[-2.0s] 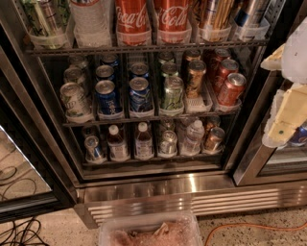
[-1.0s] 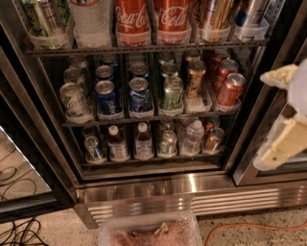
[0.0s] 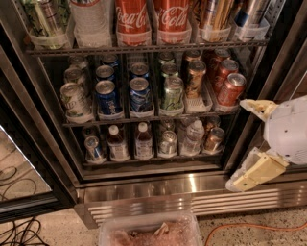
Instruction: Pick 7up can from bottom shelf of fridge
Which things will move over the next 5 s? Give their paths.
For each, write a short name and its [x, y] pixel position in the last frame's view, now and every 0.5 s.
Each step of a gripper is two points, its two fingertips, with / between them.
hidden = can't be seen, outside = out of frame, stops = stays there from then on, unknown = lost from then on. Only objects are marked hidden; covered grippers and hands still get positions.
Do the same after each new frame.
robot gripper: [241, 103]/[228, 187] [234, 110]/[211, 191] [219, 135]/[184, 204] [220, 137]/[182, 203] [224, 142]/[186, 207] [228, 154]/[193, 219] [223, 161]/[191, 225] [224, 166]/[186, 225] [229, 178]/[184, 230] [231, 185]/[183, 233] [228, 187]/[177, 230]

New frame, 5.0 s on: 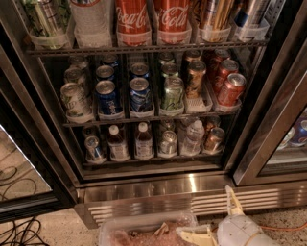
robot gripper: [228, 187]/[177, 230] [221, 187]/[168, 224] [219, 188]/[165, 222] [218, 187]/[164, 221] [217, 183]/[166, 215] [218, 178]/[169, 210] [220, 170]/[175, 206] [214, 166]/[174, 204] [206, 161]/[170, 200] [198, 154]/[164, 194] [190, 148]/[159, 188]

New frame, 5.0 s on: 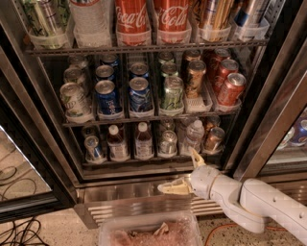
robot gripper: [190, 148]/[159, 188] [185, 150]/[153, 191] [179, 153]/[148, 193] [179, 150]/[146, 189] [178, 150]/[145, 188] [181, 148]/[146, 184] [182, 144]/[147, 180] [181, 139]/[147, 174] [180, 136]/[146, 170] [178, 135]/[147, 164] [175, 136]/[152, 153]

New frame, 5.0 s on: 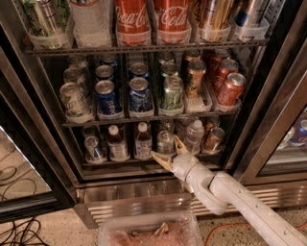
robot gripper: [175, 136]/[152, 153] [175, 136]/[156, 148] [175, 135]/[157, 146] [175, 134]/[157, 145] [174, 133]/[156, 145] [173, 132]/[155, 145] [171, 131]/[153, 145] [173, 131]/[155, 145] [174, 132]/[156, 145] [176, 134]/[158, 146] [177, 136]/[158, 148]

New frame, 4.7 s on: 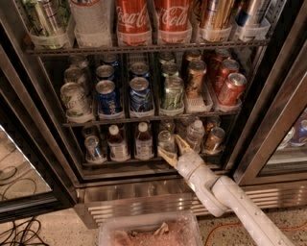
robot gripper: [177, 136]/[158, 148] [177, 136]/[158, 148] [177, 136]/[158, 148] [178, 135]/[156, 151] [182, 133]/[151, 159] [180, 132]/[152, 156] [177, 133]/[153, 152] [176, 135]/[156, 149] [176, 135]/[157, 147] [176, 135]/[157, 147] [171, 134]/[154, 149]

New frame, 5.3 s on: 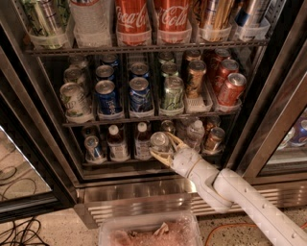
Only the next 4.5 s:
7up can: [161, 144] [161, 147] [167, 149] [179, 155] [185, 163] [189, 173] [192, 183] [186, 183] [171, 184] [161, 200]
robot gripper: [167, 133]/[150, 150] [165, 136]/[151, 157] [173, 138]/[158, 160] [183, 144]/[170, 168] [189, 150]/[177, 176] [192, 157]/[183, 186] [194, 164]/[188, 197] [187, 165]/[182, 198] [170, 165]/[169, 200] [159, 181]/[159, 218]

